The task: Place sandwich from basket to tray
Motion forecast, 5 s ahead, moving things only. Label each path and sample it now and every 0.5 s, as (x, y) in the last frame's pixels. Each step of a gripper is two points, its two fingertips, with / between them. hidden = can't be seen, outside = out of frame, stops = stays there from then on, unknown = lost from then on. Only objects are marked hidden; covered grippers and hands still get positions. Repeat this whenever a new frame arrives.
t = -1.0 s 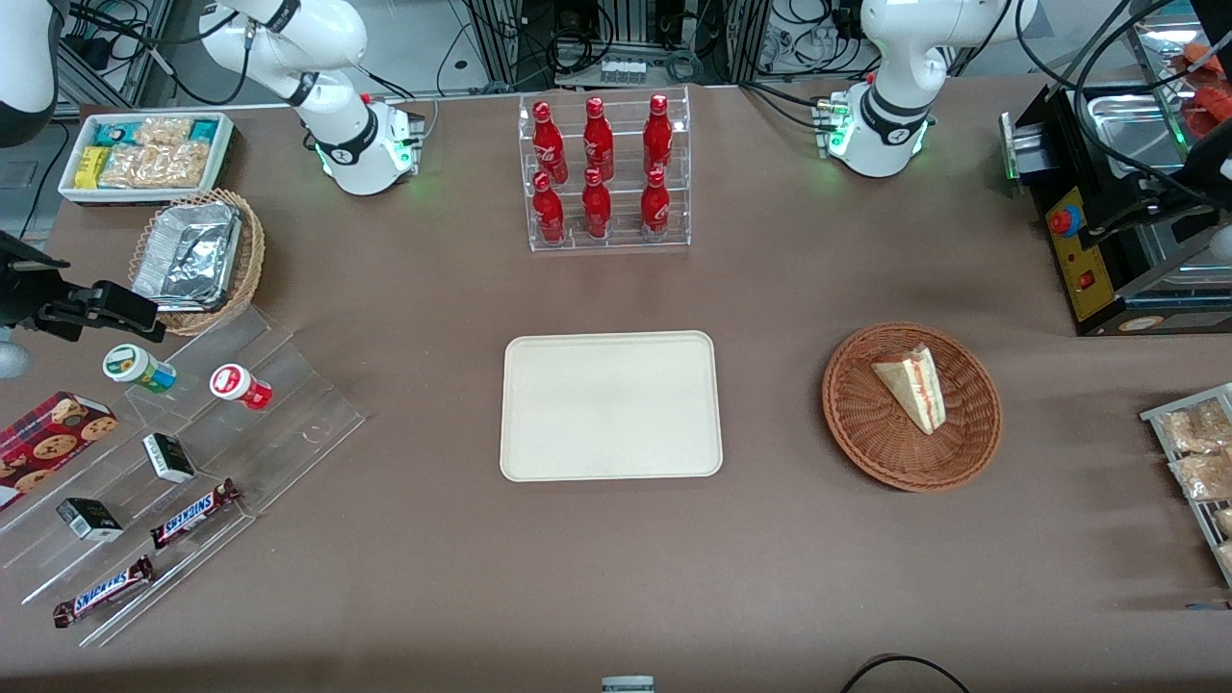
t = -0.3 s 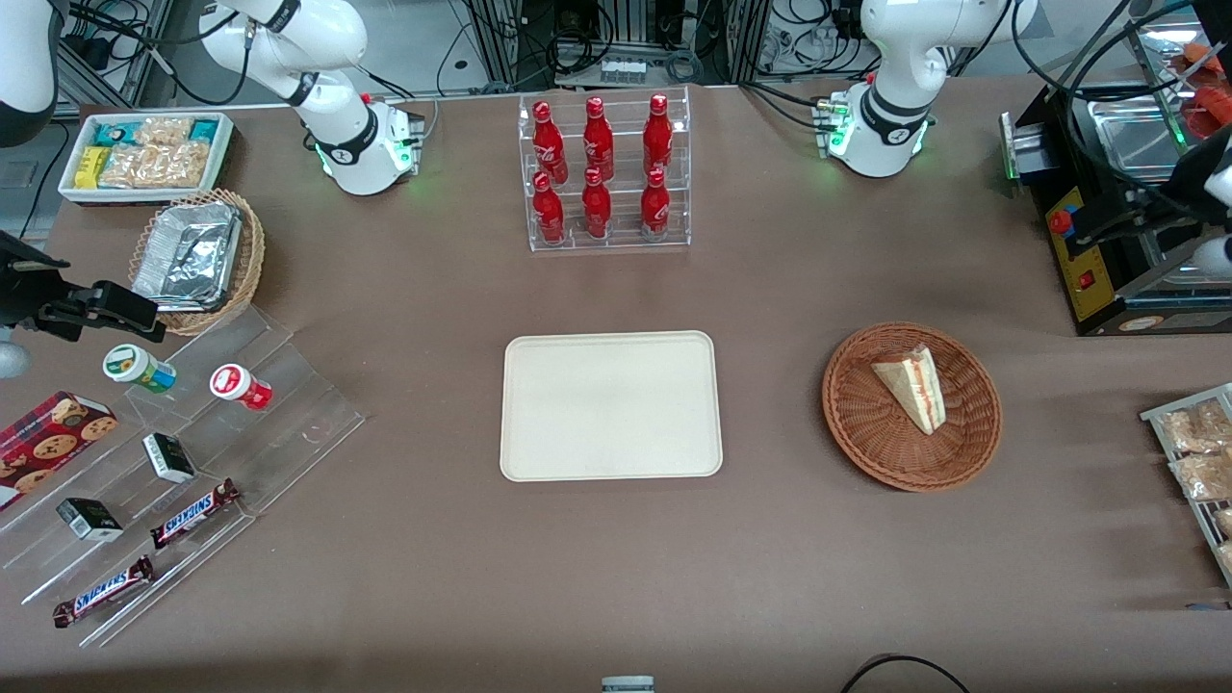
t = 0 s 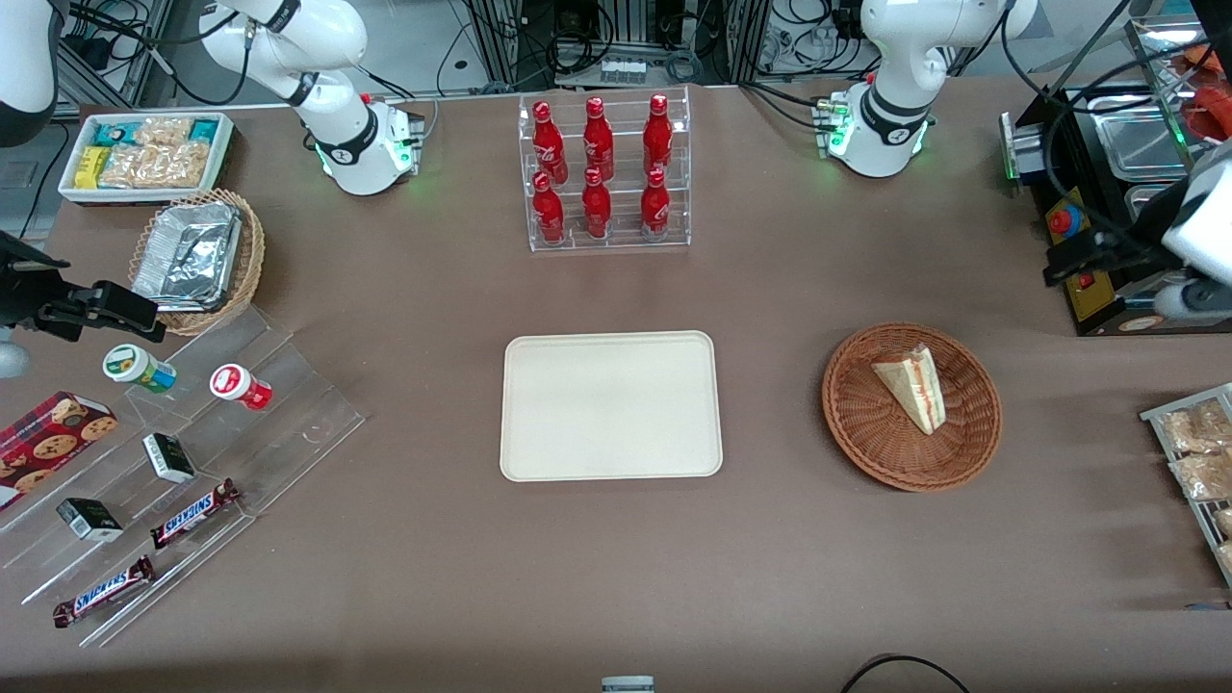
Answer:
triangular sandwich: (914, 387) (914, 387) (914, 387) (914, 387) (914, 387) (914, 387) (914, 387) (914, 386) (914, 380) (875, 375) (787, 373)
gripper: (1048, 279)/(1126, 274) (985, 339)/(1051, 324) (950, 374)/(1007, 353) (933, 390)/(980, 365) (920, 389)/(961, 360) (909, 384)/(947, 356) (894, 386)/(931, 358) (893, 383)/(911, 370) (913, 370)/(924, 364) (876, 349)/(887, 346) (758, 338)/(769, 337)

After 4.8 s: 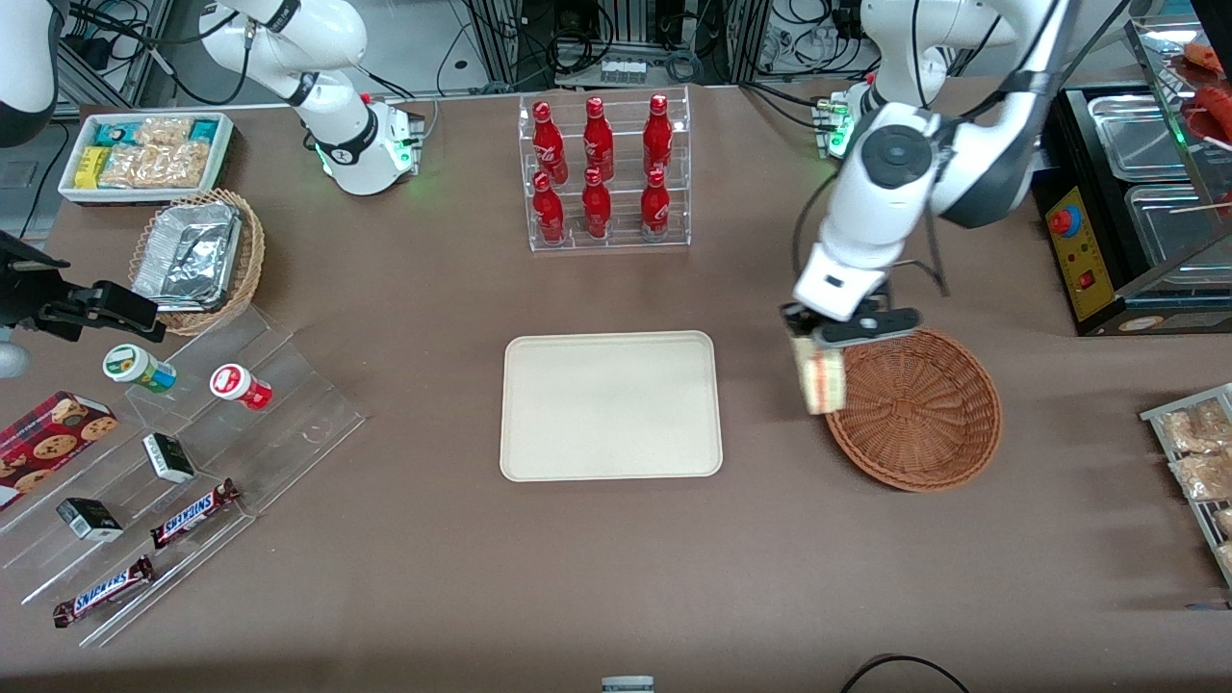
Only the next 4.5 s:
triangular sandwich: (820, 372) (749, 375) (677, 379) (665, 389) (663, 401) (662, 409) stops
gripper: (812, 342)/(823, 340) (719, 341)/(730, 341) (669, 346)/(679, 347) (659, 369)/(670, 369) (660, 377)/(670, 377) (660, 388)/(670, 388) (651, 399)/(683, 399) (647, 412)/(702, 409) (680, 428)/(741, 418) (793, 406)/(862, 396)

